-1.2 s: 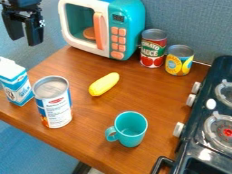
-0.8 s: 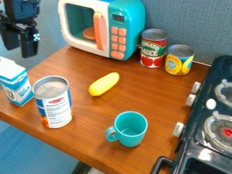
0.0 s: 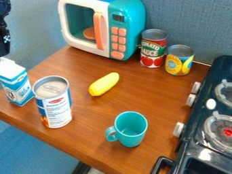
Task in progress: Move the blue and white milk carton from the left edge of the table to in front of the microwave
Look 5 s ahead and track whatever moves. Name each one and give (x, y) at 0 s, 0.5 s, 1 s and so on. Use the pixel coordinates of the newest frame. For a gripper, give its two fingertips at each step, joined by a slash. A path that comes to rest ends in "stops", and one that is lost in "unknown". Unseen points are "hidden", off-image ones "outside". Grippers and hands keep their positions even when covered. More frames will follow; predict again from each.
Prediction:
blue and white milk carton: (15, 82) (15, 82) (15, 82) (15, 82) (15, 82) (15, 82) (15, 82) (30, 50) (49, 43) (60, 47) (63, 51)
black robot gripper: (0, 47)/(2, 55) (0, 52)/(5, 59) (0, 54)/(7, 62) (0, 58)/(13, 65) (0, 61)/(17, 69) (0, 66)/(18, 73) (0, 68)/(19, 75) (13, 34)/(32, 40) (35, 30)/(53, 34) (49, 35)/(65, 39) (53, 39)/(70, 43)

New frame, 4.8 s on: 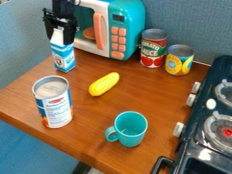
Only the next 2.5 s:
black robot gripper: (53, 39)/(69, 43) (53, 39)/(71, 43) (53, 31)/(71, 36) (34, 24)/(54, 29) (25, 46)/(44, 57) (25, 51)/(45, 62)

